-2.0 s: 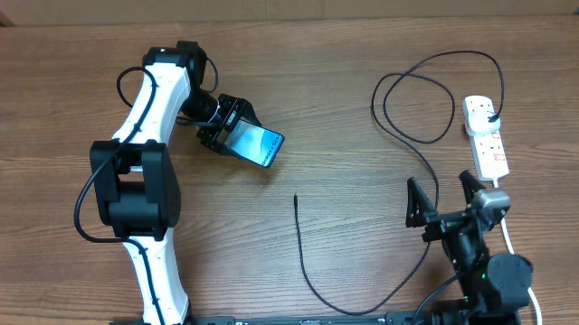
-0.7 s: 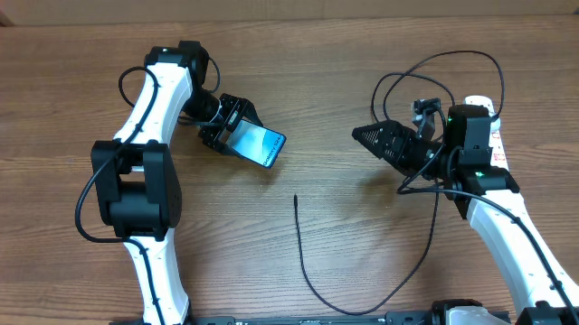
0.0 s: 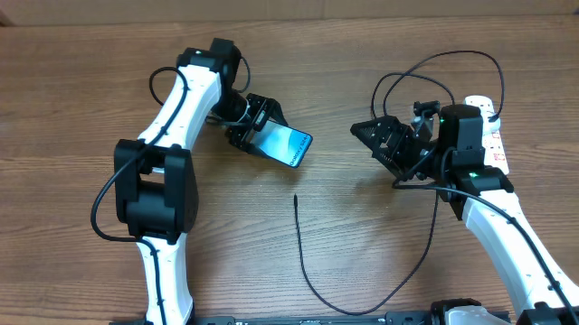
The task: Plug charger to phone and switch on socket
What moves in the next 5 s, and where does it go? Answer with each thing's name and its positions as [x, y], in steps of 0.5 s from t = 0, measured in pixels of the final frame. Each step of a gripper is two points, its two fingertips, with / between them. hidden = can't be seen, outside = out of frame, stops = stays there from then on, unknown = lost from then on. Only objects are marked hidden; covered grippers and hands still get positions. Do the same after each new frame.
Galaxy phone with blue screen: [280, 143] [306, 146] [323, 150] [334, 152] stops
robot's left gripper: [270, 154]/[286, 127] [296, 157]/[312, 130] [318, 163]/[334, 136] [326, 162]/[341, 134] stops
robot's right gripper: [353, 130]/[373, 152] [349, 131]/[371, 154] [347, 133]/[370, 155] [340, 140]/[365, 161] [333, 146]/[353, 157] [338, 149]/[348, 154] [341, 150]/[346, 153] [342, 151]/[345, 153] stops

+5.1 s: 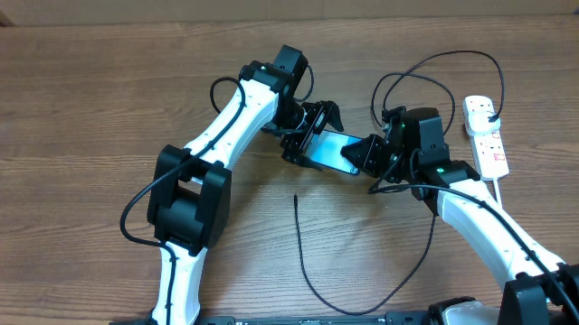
Galaxy phone with blue screen: [336, 152] [336, 152] [339, 148] [337, 137] [325, 125] [313, 113] [308, 109] [308, 109] [309, 109] [311, 107] [313, 106]
robot's left gripper: [321, 167]/[340, 129] [308, 160]/[330, 124] [280, 141]/[304, 105] [255, 119]/[284, 81] [253, 117]/[278, 75] [267, 113]/[287, 68] [272, 113]/[291, 67] [281, 114]/[301, 68] [282, 111]/[298, 73] [284, 109]/[298, 75] [285, 104]/[296, 80]
robot's right gripper: [345, 153]/[346, 153] [346, 153]/[346, 153] [350, 150]/[350, 150] [348, 135]/[348, 135] [333, 123]/[333, 123] [326, 116]/[326, 116] [323, 115]/[323, 115] [321, 115]/[321, 115] [321, 115]/[321, 115] [322, 111]/[322, 111] [322, 110]/[322, 110]

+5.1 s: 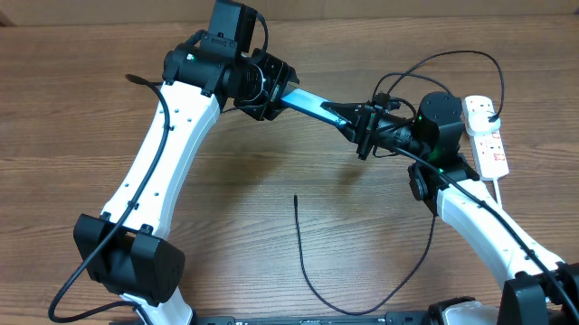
Galaxy phone with blue screen: [313, 106] [314, 104] [315, 102] [315, 101] [315, 101] [318, 100] [319, 98] [320, 96] [320, 99] [320, 103] [318, 107]
robot's left gripper: [286, 103]/[296, 81] [288, 101]/[296, 85] [289, 98]/[296, 84] [289, 98]/[296, 83] [285, 94]/[293, 79] [292, 89]/[298, 77] [294, 87]/[300, 77] stops
robot's right gripper: [322, 110]/[322, 110] [323, 108]/[323, 108] [324, 105]/[324, 105] [324, 105]/[324, 105] [325, 107]/[325, 107] [326, 105]/[326, 105] [326, 102]/[326, 102] [327, 101]/[327, 101] [328, 99]/[326, 103] [327, 97]/[324, 109] [332, 79]/[319, 122]

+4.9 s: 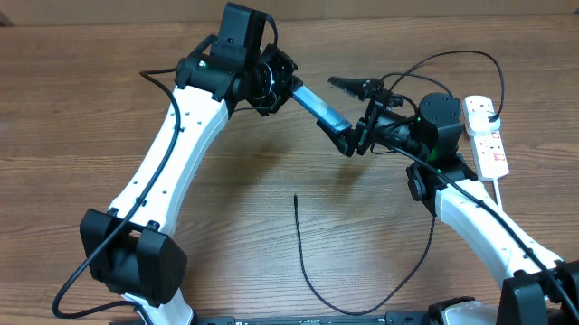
Galaxy phone with blue screen: [319, 107] [313, 107] [279, 107] [265, 109] [259, 111] [246, 108] [235, 105] [226, 103] stops
robot's left gripper: [297, 84]/[298, 83] [291, 84]/[292, 83] [259, 83]/[260, 82] [263, 79]/[264, 78] [268, 81]/[268, 81] [249, 75]/[249, 75] [240, 73]/[240, 72] [227, 70]/[227, 70] stops
robot's right gripper: [331, 82]/[319, 120] [333, 80]/[319, 126] [346, 86]/[334, 132] [352, 113]/[356, 152] [348, 137]/[371, 161] [312, 168]/[350, 178] [303, 195]/[340, 196] [291, 206]/[329, 203] [288, 210]/[325, 205] [303, 208]/[316, 207] [303, 207]/[316, 206]

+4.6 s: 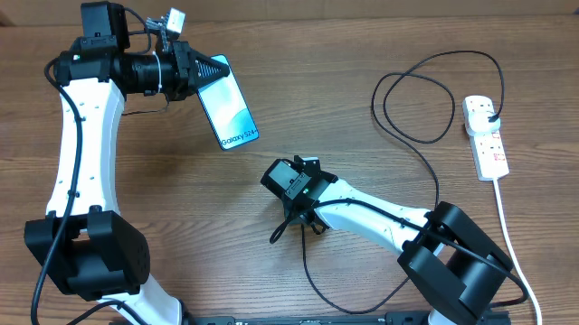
Galaxy phone with blue screen: [226, 103] [226, 103] [226, 103] [226, 103] [226, 103] [226, 96] [227, 78] [227, 60] [230, 50] [234, 42] [235, 38]
black charger cable: [404, 170] [404, 170] [404, 170] [404, 170] [404, 170] [404, 166] [402, 156] [400, 146] [398, 142] stops
robot's left gripper: [226, 70]/[227, 70] [226, 70]/[227, 70] [226, 70]/[227, 70] [226, 70]/[227, 70] [226, 70]/[227, 70] [226, 70]/[227, 70] [226, 56]/[226, 56] [226, 23]/[226, 23] [221, 5]/[221, 5] [226, 3]/[226, 2] [232, 10]/[232, 10]
robot's right gripper: [303, 208]/[316, 207] [302, 206]/[315, 205] [302, 198]/[316, 198] [306, 203]/[318, 203] [310, 204]/[311, 204] [316, 199]/[316, 199] [307, 128]/[307, 128] [294, 122]/[294, 122] [286, 111]/[286, 111] [284, 100]/[284, 100] [285, 102]/[285, 102]

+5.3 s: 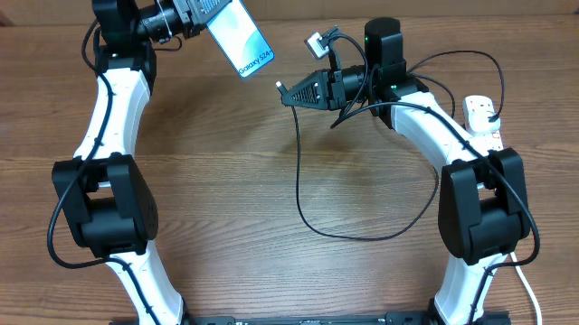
Galaxy phone with blue screen: [236, 32] [246, 34] [247, 36] [247, 36] [249, 36] [239, 35] [233, 31] [230, 21] [230, 16] [230, 14] [235, 16]
black charger cable: [395, 138] [390, 139] [394, 136] [394, 136] [394, 135] [394, 135] [389, 131] stops
robot's right gripper: [284, 99]/[284, 99] [263, 106]/[263, 106] [278, 93]/[278, 93] [278, 91]/[278, 91] [278, 91]/[278, 91] [279, 90]/[279, 90] [277, 69]/[277, 69] [274, 61]/[274, 61] [272, 62]/[272, 62] [268, 64]/[268, 64] [269, 66]/[269, 66]

